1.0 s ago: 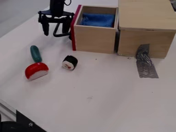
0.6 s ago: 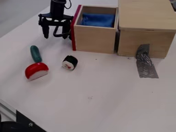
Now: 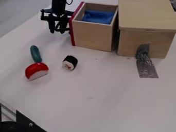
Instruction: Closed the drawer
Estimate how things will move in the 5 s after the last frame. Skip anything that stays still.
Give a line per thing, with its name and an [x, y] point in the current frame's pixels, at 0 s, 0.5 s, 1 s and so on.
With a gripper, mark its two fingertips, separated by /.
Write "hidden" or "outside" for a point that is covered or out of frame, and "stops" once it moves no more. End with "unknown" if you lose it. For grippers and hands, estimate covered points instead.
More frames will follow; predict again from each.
wooden drawer with red front: [94, 27] [93, 27] [95, 30] [97, 31] [98, 28] [97, 31] [97, 30] [98, 29] [100, 31] [102, 32] [109, 31]
black robot gripper: [53, 33]/[62, 33] [53, 35]/[61, 35] [53, 42]/[61, 41] [54, 45]/[61, 45] [57, 47]/[64, 46] [53, 47]/[60, 46] [54, 44]/[61, 43] [55, 41]/[62, 40] [56, 42]/[63, 42] [58, 44]/[64, 44] [65, 42]/[71, 42]

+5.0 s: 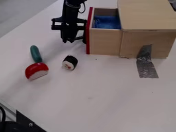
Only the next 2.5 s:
wooden drawer with red front: [109, 31] [118, 32] [124, 33] [129, 33] [138, 33] [143, 32]
black robot gripper: [65, 42]/[71, 42] [73, 43]/[79, 43] [78, 46]/[84, 46] [82, 48]/[89, 48] [92, 48]/[98, 48] [97, 46]/[103, 46]

